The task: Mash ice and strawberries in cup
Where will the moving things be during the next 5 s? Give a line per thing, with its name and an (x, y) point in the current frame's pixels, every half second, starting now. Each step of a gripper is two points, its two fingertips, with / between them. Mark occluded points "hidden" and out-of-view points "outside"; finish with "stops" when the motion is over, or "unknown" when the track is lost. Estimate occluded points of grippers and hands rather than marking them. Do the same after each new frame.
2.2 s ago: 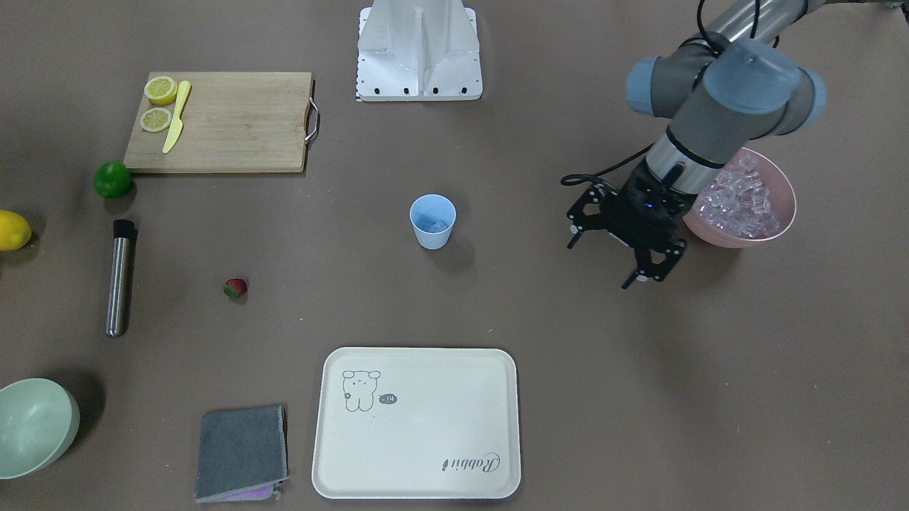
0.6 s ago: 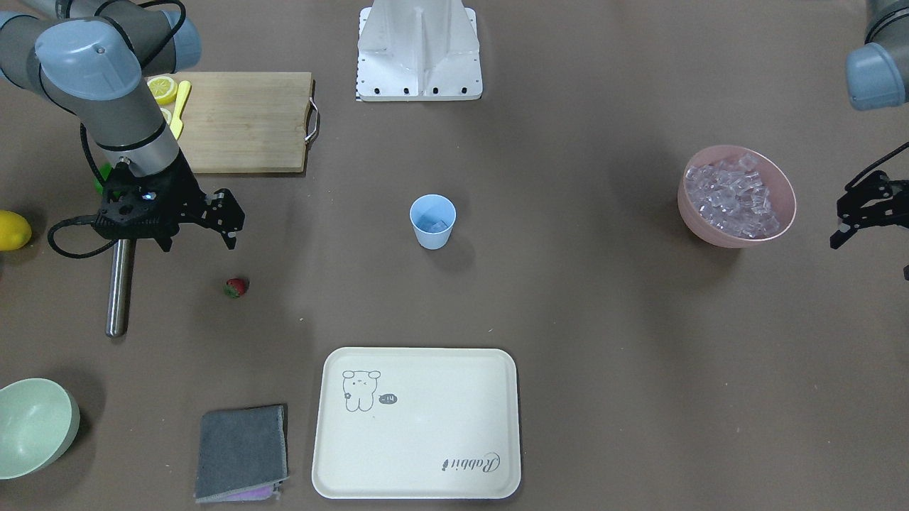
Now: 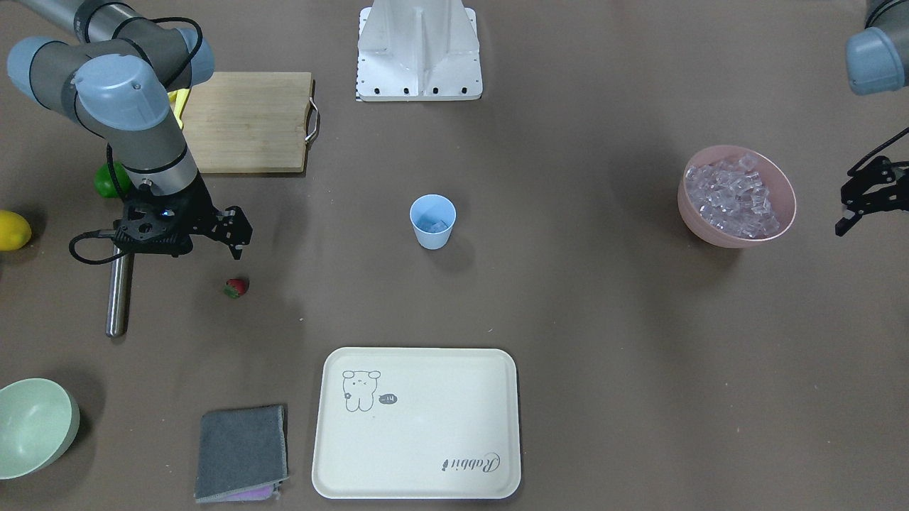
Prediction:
red strawberry: (234, 288) (234, 288) (234, 288) (234, 288) (234, 287) (234, 286) (262, 271) (298, 252) (345, 230) (384, 211) (409, 195)
robot's right gripper: (237, 257)/(181, 255) (242, 276)/(188, 272) (252, 296)/(201, 290) (259, 293)/(211, 288) (248, 294)/(225, 291) (247, 292)/(229, 291) (260, 284)/(240, 284) (305, 258)/(285, 261) (367, 233)/(347, 238) (402, 212)/(383, 217) (425, 197)/(407, 203)

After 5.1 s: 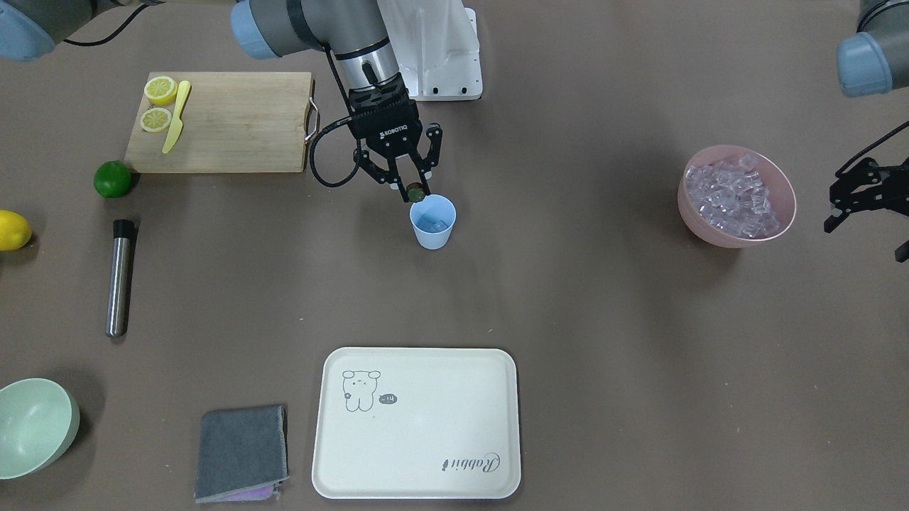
red strawberry: (415, 192) (428, 205) (435, 221) stops
robot's left gripper: (895, 257)/(829, 230) (894, 257)/(829, 230) (894, 257)/(829, 230) (894, 258)/(829, 231) (896, 258)/(831, 231) (900, 258)/(834, 232) (903, 258)/(836, 232) outside/(843, 234) outside/(858, 231) stops
robot's right gripper: (428, 195)/(410, 201) (443, 205)/(426, 211) (447, 218)/(429, 225) (457, 209)/(417, 226) (416, 222)/(364, 245) (309, 255)/(252, 276) (192, 286)/(129, 296) (137, 299)/(73, 298) (146, 297)/(83, 297) (168, 300)/(107, 298) (149, 311)/(87, 307)

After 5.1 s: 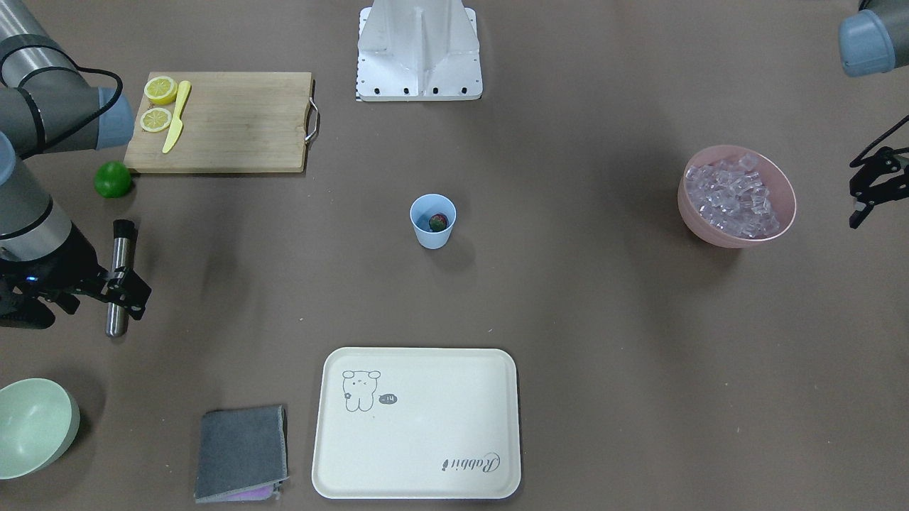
steel muddler with black tip: (119, 278) (119, 278) (119, 278) (119, 278) (119, 278) (120, 279) (121, 280) (119, 283) (112, 288) (129, 296) (179, 290)
robot's left gripper: outside/(856, 226) outside/(855, 231) outside/(853, 230) outside/(853, 229) outside/(853, 229) outside/(852, 229) outside/(851, 230) outside/(851, 233) outside/(853, 245) outside/(857, 259) outside/(868, 261)
robot's right gripper: (140, 315)/(79, 310) (121, 321)/(65, 313) (128, 318)/(72, 315) (142, 311)/(90, 313) (138, 310)/(99, 312) (135, 309)/(100, 311) (129, 311)/(113, 312) (121, 318)/(103, 320) (116, 321)/(95, 325) (132, 327)/(108, 333) (177, 320)/(150, 326)

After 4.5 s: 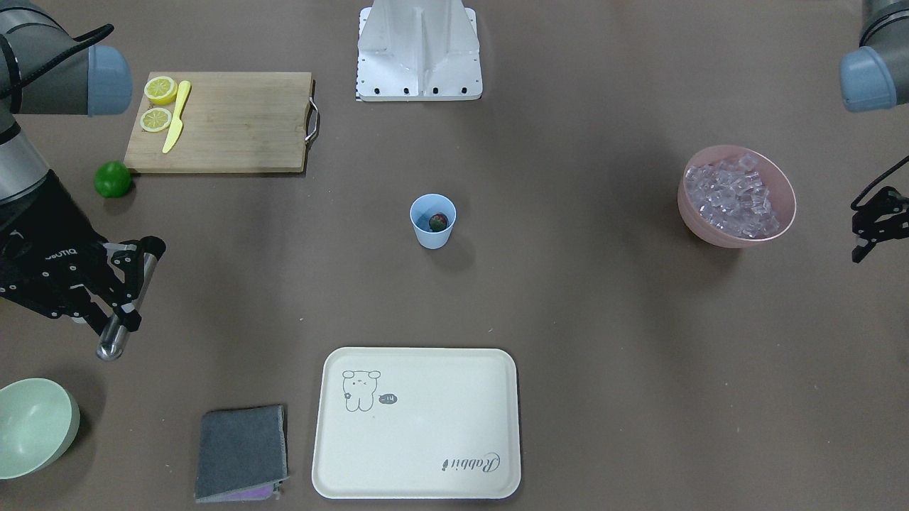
steel muddler with black tip: (131, 297) (185, 289) (235, 261) (285, 230) (336, 200) (365, 190) (390, 184) (408, 179) (412, 177) (416, 175) (422, 177)
robot's right gripper: (134, 328)/(110, 334) (183, 315)/(156, 321) (280, 267)/(255, 273) (326, 221)/(302, 227) (341, 187)/(318, 190) (368, 182)/(346, 185) (404, 176)/(383, 179) (416, 167)/(396, 171) (421, 167)/(402, 170) (425, 166)/(406, 169) (434, 166)/(415, 169)

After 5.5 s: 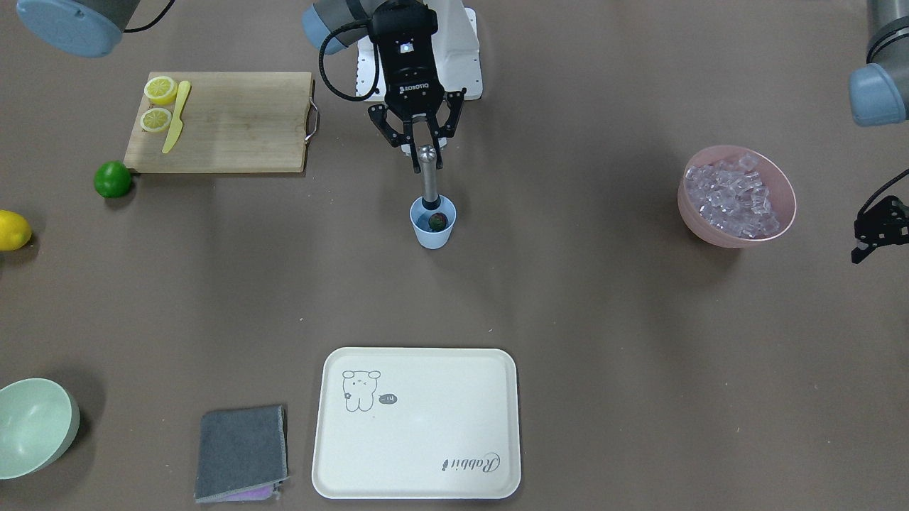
steel muddler with black tip: (429, 179) (429, 184) (431, 190) (433, 195) (436, 201) (434, 196) (432, 192) (432, 200) (433, 208) (408, 220) (374, 233)
robot's left gripper: outside/(857, 259) outside/(856, 261) outside/(850, 262) outside/(848, 262) outside/(847, 262) outside/(846, 261) outside/(845, 261) (908, 285)/(843, 263) (902, 286)/(837, 264) (895, 287)/(831, 264) (894, 287)/(829, 264)
robot's right gripper: (439, 169)/(420, 173) (440, 175)/(421, 178) (442, 181)/(424, 184) (446, 190)/(428, 193) (447, 200)/(429, 202) (447, 193)/(428, 196) (447, 192)/(427, 195) (447, 203)/(428, 206) (449, 210)/(430, 213) (449, 210)/(431, 213) (430, 192)/(410, 199)

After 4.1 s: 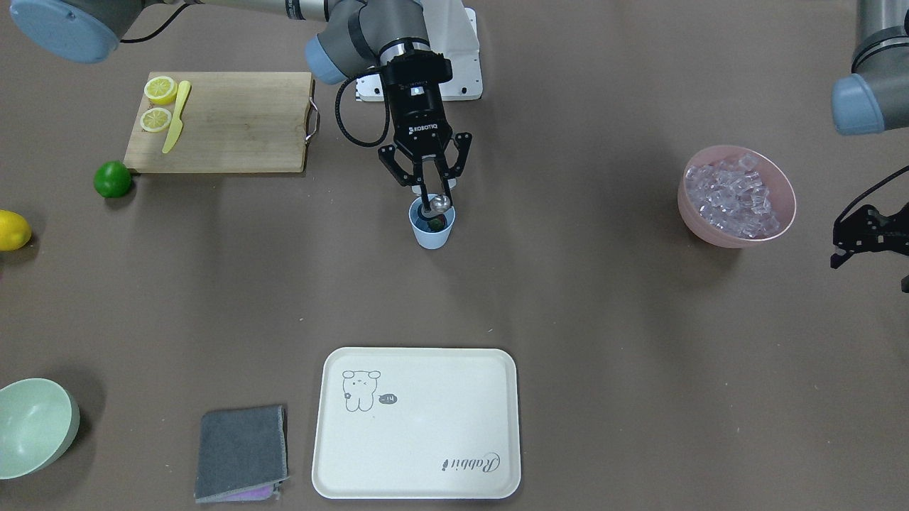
steel muddler with black tip: (433, 210) (399, 223) (365, 236) (275, 268) (149, 311) (110, 309) (106, 302) (113, 294) (117, 291) stops
robot's left gripper: (900, 286)/(835, 264) (895, 287)/(830, 264) (895, 288)/(830, 265) (903, 296)/(834, 273) (903, 304)/(832, 280) (893, 308)/(823, 282) outside/(834, 293) outside/(835, 296) outside/(837, 297) outside/(838, 296) outside
robot's right gripper: (449, 210)/(431, 213) (449, 206)/(431, 210) (411, 206)/(390, 213) (279, 307)/(257, 315) (142, 344)/(122, 349) (100, 347)/(82, 348) (116, 333)/(98, 335) (125, 325)/(108, 327) (127, 324)/(104, 326) (109, 323)/(51, 329) outside

